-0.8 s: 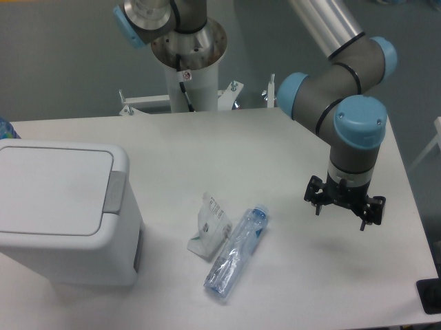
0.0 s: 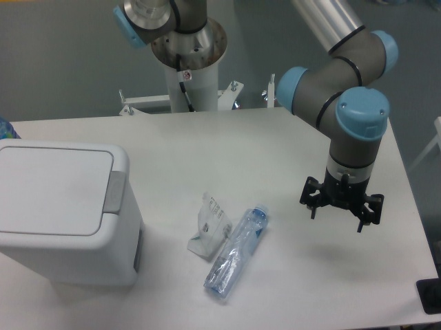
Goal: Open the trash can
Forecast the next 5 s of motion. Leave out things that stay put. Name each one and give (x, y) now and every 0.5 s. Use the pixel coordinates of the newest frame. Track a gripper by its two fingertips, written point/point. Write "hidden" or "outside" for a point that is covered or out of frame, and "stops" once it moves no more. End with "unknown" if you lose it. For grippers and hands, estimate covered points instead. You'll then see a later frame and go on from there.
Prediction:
white trash can lid: (52, 190) (52, 190) (52, 190) (52, 190) (52, 190) (52, 190) (19, 173) (3, 165) stops
gripper: (360, 227)/(317, 214) (329, 230)/(285, 224) (271, 221)/(223, 217) (217, 212)/(163, 199) (176, 211)/(125, 195) (177, 211)/(126, 195) (169, 212)/(120, 196) (169, 211)/(119, 195) (180, 212)/(129, 196) (216, 211)/(164, 200) (266, 228)/(217, 221)

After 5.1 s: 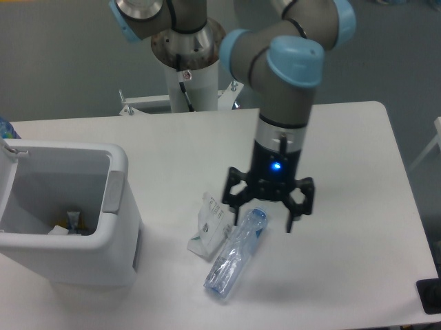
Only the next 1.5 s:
gripper: (285, 228)/(237, 221) (324, 226)/(279, 218) (331, 223)/(289, 209) (330, 221)/(289, 207)

